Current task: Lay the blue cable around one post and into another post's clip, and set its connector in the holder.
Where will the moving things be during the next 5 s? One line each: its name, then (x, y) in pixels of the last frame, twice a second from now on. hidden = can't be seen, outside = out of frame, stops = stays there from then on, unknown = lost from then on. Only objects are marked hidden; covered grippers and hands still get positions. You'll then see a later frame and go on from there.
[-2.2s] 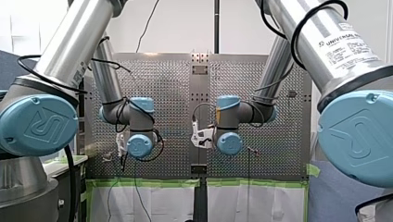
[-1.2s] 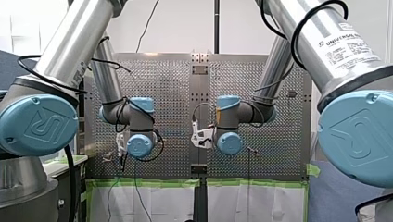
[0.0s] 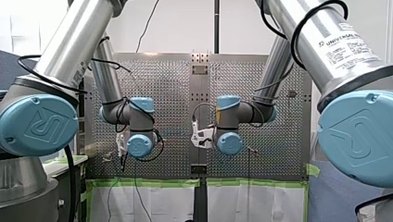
blue cable: (136, 177) (136, 177) (136, 177) (136, 177) (136, 177) (136, 177) (137, 175) (138, 174) (139, 172) (138, 165) (131, 159)
robot's left gripper: (154, 135) (154, 135) (154, 135) (154, 135) (154, 135) (154, 135) (157, 140) (157, 140) (158, 130) (155, 115) (144, 105)
robot's right gripper: (213, 132) (213, 132) (213, 132) (213, 132) (213, 132) (213, 132) (209, 143) (207, 146) (206, 129) (201, 103) (197, 77)

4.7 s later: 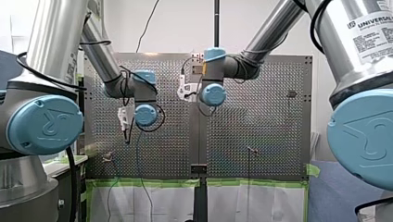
blue cable: (138, 163) (127, 156) (121, 151) (121, 145) (117, 140) (110, 137) (106, 136) (106, 135) (107, 135) (109, 135) (111, 136)
robot's left gripper: (152, 110) (138, 101) (126, 81) (117, 64) (111, 53) (106, 49) (99, 49) (100, 57) (107, 67) (108, 70) (109, 76)
robot's right gripper: (199, 91) (195, 72) (189, 64) (180, 63) (175, 53) (171, 54) (171, 55) (171, 58) (173, 61) (175, 70) (177, 82)

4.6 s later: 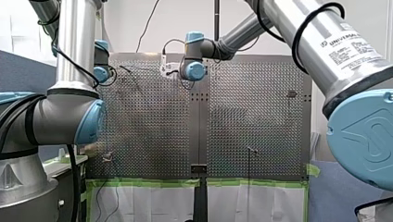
blue cable: (109, 136) (111, 136) (112, 136) (114, 135) (119, 130) (125, 123) (133, 117) (142, 114) (151, 111) (165, 110) (173, 112)
robot's left gripper: (109, 72) (110, 77) (115, 78) (117, 80) stops
robot's right gripper: (175, 72) (177, 84) (180, 90) (186, 100) (199, 109) (214, 118) (238, 126) (260, 141) (271, 163) (285, 187) (296, 189)

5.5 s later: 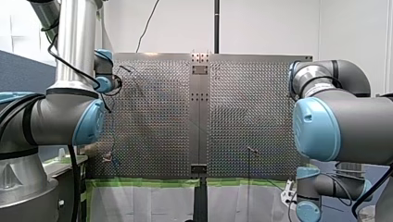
blue cable: (179, 114) (182, 115) (176, 117) (171, 118) (168, 118) stops
robot's left gripper: (117, 82) (120, 88) (120, 88) (120, 88) (121, 89) (115, 94) (118, 104) (121, 108) (121, 110) (118, 116) (113, 113)
robot's right gripper: (310, 202) (322, 203) (313, 183) (303, 170) (292, 168) (289, 168) (287, 169) (286, 169) stops

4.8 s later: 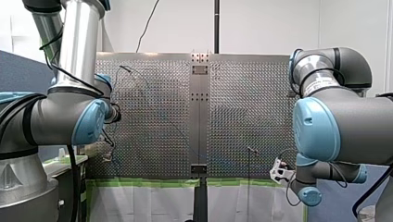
robot's left gripper: (117, 117) (105, 101) (97, 75) (105, 48) (112, 20) (118, 11) (120, 33) (120, 49) (120, 55) (119, 52) (117, 51)

